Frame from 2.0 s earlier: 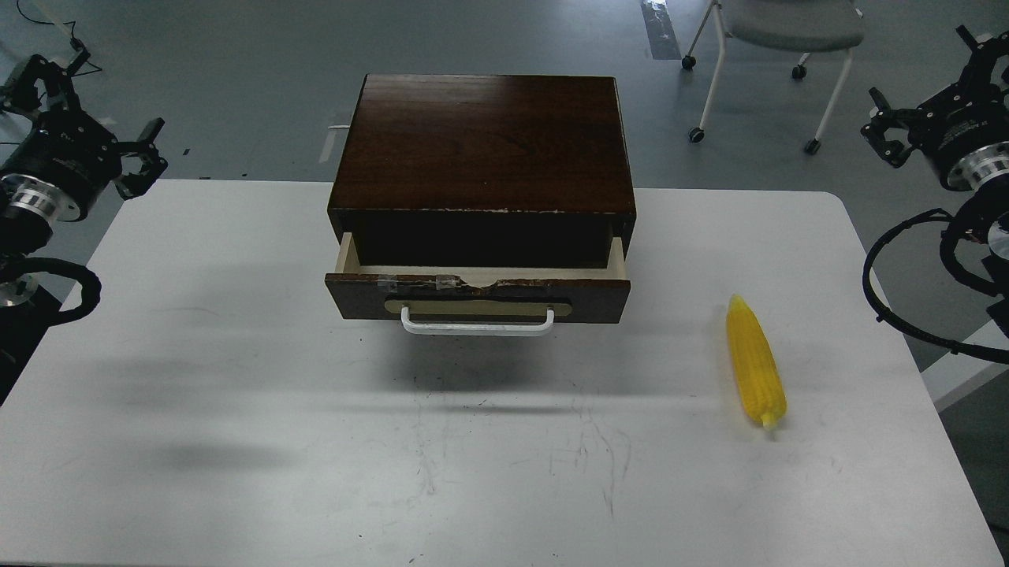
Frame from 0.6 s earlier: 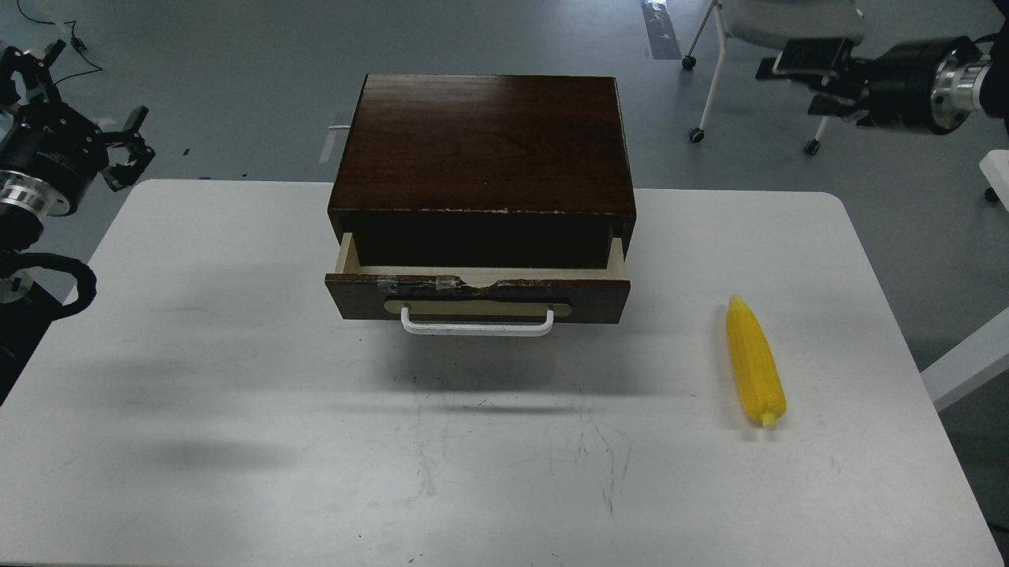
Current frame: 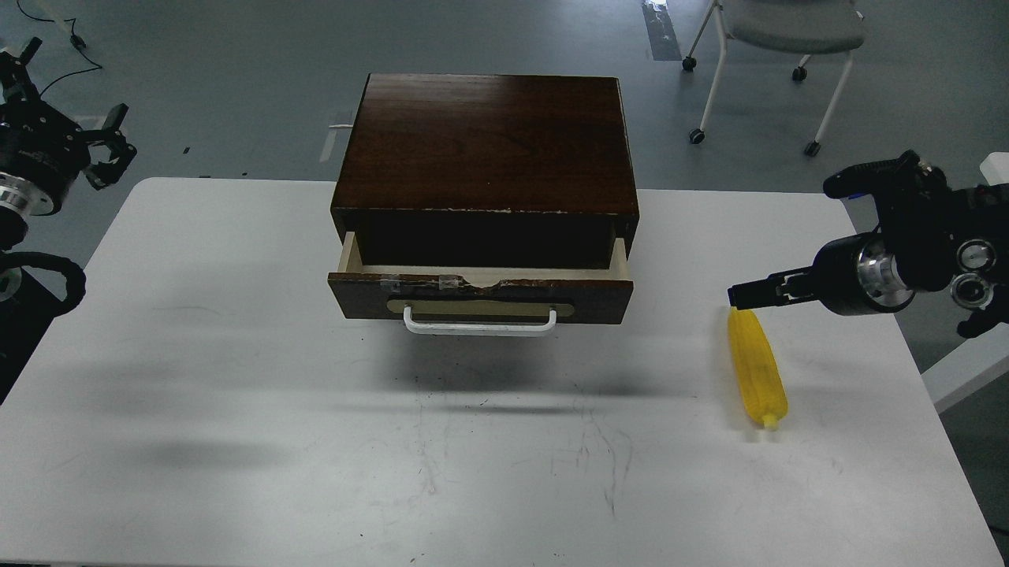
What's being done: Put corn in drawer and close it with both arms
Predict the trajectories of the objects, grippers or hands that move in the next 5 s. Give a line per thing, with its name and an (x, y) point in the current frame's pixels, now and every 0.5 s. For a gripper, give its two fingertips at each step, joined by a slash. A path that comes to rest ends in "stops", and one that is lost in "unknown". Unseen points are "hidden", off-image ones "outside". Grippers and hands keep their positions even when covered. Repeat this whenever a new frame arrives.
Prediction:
yellow corn cob: (755, 361) (755, 361) (755, 361) (767, 358) (677, 268) (540, 203) (463, 184) (471, 228) (477, 268) (445, 211) (454, 231)
robot's left gripper: (40, 42)/(121, 101) (43, 43)/(124, 102) (30, 35)/(113, 94) (29, 40)/(111, 100) outside/(63, 87) outside/(60, 89) outside/(17, 86) outside/(21, 102) outside/(17, 106) outside outside/(44, 62)
robot's right gripper: (737, 293)/(797, 284) (752, 334)/(815, 328) (738, 352)/(759, 350) (760, 346)/(764, 346) (793, 99)/(795, 99) (549, 59)/(549, 59) (472, 195)/(472, 195) (477, 250)/(481, 215) (479, 276)/(488, 206) (448, 148)/(488, 73) outside

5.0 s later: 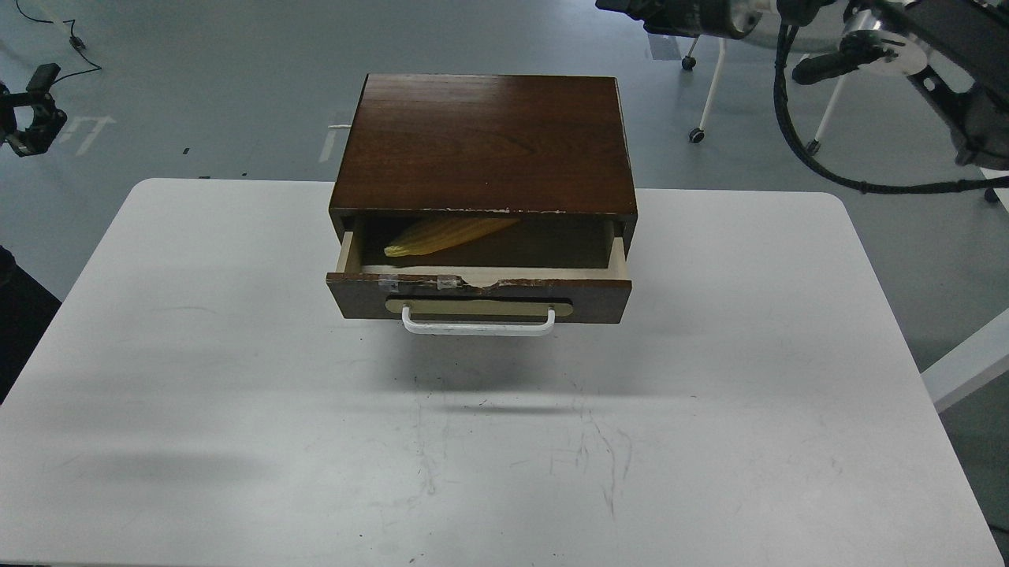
yellow corn cob: (454, 232) (486, 256) stops
robot's left gripper: outside/(46, 61) outside/(142, 63) (197, 3)/(210, 68) (225, 5)/(223, 63) (281, 29)/(264, 76) (326, 104)/(314, 111) (390, 232)/(390, 232) (439, 326)/(439, 326) (479, 378)/(479, 378) (489, 374)/(489, 374) (475, 355)/(475, 355)
robot's right gripper: outside outside/(700, 26) outside/(689, 65) (789, 41)/(713, 76) (844, 114)/(766, 126) (845, 146)/(771, 156) (822, 162)/(752, 178) (810, 127)/(741, 157) (828, 126)/(759, 156) stops

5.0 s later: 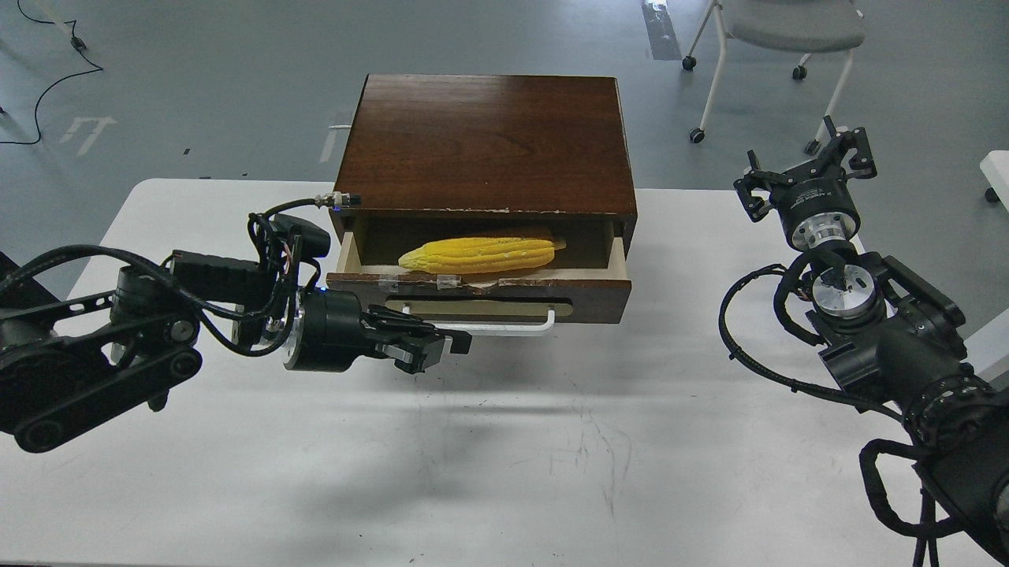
yellow corn cob: (482, 252) (482, 252) (481, 251) (481, 242) (481, 231) (481, 227) hidden hidden hidden hidden hidden
dark wooden drawer with white handle: (479, 279) (479, 279) (478, 277) (478, 269) (479, 258) (480, 252) (481, 247) stops
robot's left gripper: (475, 356)/(475, 356) (466, 362)/(466, 362) (468, 350)/(468, 350) (451, 330)/(451, 330) (454, 311)/(454, 311) (450, 302)/(450, 302) (454, 294)/(454, 294) (454, 278)/(454, 278) (456, 275)/(456, 275) (474, 265)/(474, 265) (451, 83)/(432, 116)

